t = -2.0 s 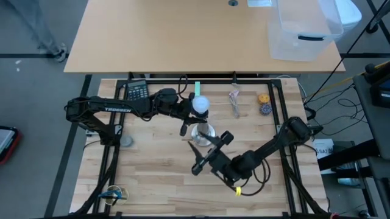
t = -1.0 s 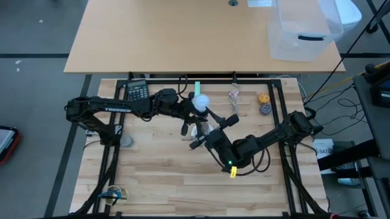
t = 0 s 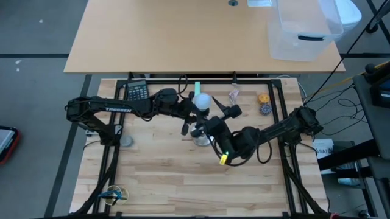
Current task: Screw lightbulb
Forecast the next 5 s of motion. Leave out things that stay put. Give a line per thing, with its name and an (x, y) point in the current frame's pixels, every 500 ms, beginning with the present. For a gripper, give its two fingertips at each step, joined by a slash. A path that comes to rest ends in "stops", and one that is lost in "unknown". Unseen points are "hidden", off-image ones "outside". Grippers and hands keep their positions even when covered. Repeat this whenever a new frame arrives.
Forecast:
white lightbulb: (202, 102) (201, 103) (200, 104) (199, 104) (196, 106) (194, 106) (190, 104) (187, 102) (188, 101) (190, 101) (198, 101)
robot's left gripper: (207, 119)/(207, 122) (207, 118)/(207, 121) (207, 118)/(207, 121) (207, 121)/(206, 124) (205, 123)/(204, 126) (204, 120)/(203, 123) (203, 119)/(202, 122) (196, 116)/(195, 119) (197, 115)/(196, 118) (199, 115)/(198, 118) (201, 119)/(200, 122)
robot's right gripper: (197, 106)/(213, 96) (198, 100)/(213, 92) (197, 100)/(209, 94) (195, 105)/(206, 97) (193, 109)/(202, 100) (193, 109)/(202, 100) (194, 109)/(203, 100) (196, 107)/(205, 99) (197, 104)/(207, 97) (212, 106)/(222, 94) (237, 113)/(239, 98)

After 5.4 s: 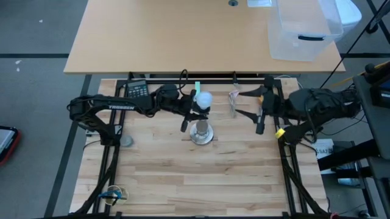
robot's right gripper: (235, 110)/(238, 95) (223, 110)/(223, 95) (211, 104)/(213, 89) (199, 106)/(202, 91) (200, 106)/(202, 93) (202, 110)/(201, 97) (206, 112)/(202, 99) (204, 115)/(197, 102) (199, 112)/(192, 96) (213, 107)/(208, 88) (208, 106)/(213, 87)

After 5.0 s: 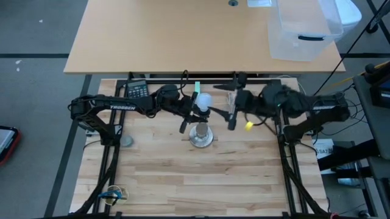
robot's right gripper: (208, 106)/(213, 87) (210, 111)/(220, 95) (204, 107)/(218, 95) (198, 106)/(213, 96) (196, 101)/(211, 92) (198, 101)/(209, 93) (198, 106)/(207, 96) (202, 107)/(207, 95) (206, 109)/(207, 96) (207, 103)/(207, 95) (217, 108)/(216, 95)

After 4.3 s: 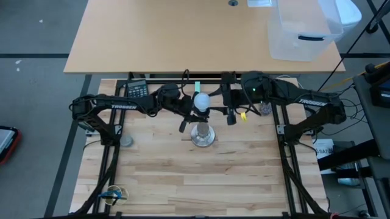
robot's left gripper: (208, 123)/(206, 125) (208, 121)/(206, 124) (208, 120)/(207, 123) (209, 119)/(208, 122) (209, 119)/(208, 122) (209, 118)/(208, 121) (209, 116)/(209, 119) stops
robot's right gripper: (207, 106)/(206, 96) (212, 104)/(211, 93) (218, 107)/(220, 94) (208, 112)/(214, 97) (219, 120)/(227, 101) (221, 117)/(231, 102) (218, 116)/(231, 107) (207, 115)/(218, 103) (203, 109)/(213, 97) (200, 105)/(210, 92) (198, 104)/(207, 90)

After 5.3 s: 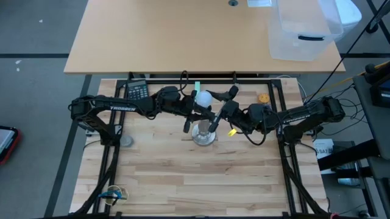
robot's left gripper: (209, 115)/(209, 118) (209, 116)/(208, 119) (209, 117)/(208, 120) (208, 120)/(207, 123) (207, 124)/(205, 127) (207, 124)/(205, 126) (208, 120)/(207, 123) stops
robot's right gripper: (198, 104)/(205, 93) (199, 107)/(204, 95) (201, 108)/(205, 95) (206, 107)/(205, 94) (209, 104)/(207, 93) (220, 103)/(217, 90) (213, 107)/(215, 90) (206, 111)/(212, 95) (198, 109)/(206, 95) (187, 105)/(196, 92) (191, 104)/(197, 93)

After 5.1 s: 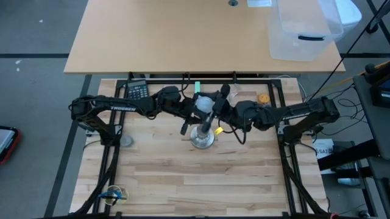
robot's right gripper: (191, 106)/(197, 94) (192, 109)/(194, 96) (197, 112)/(194, 99) (201, 115)/(194, 102) (200, 119)/(194, 102) (206, 114)/(208, 94) (201, 111)/(211, 94) (201, 107)/(214, 95) (200, 100)/(214, 90) (198, 100)/(210, 90) (196, 105)/(204, 95)

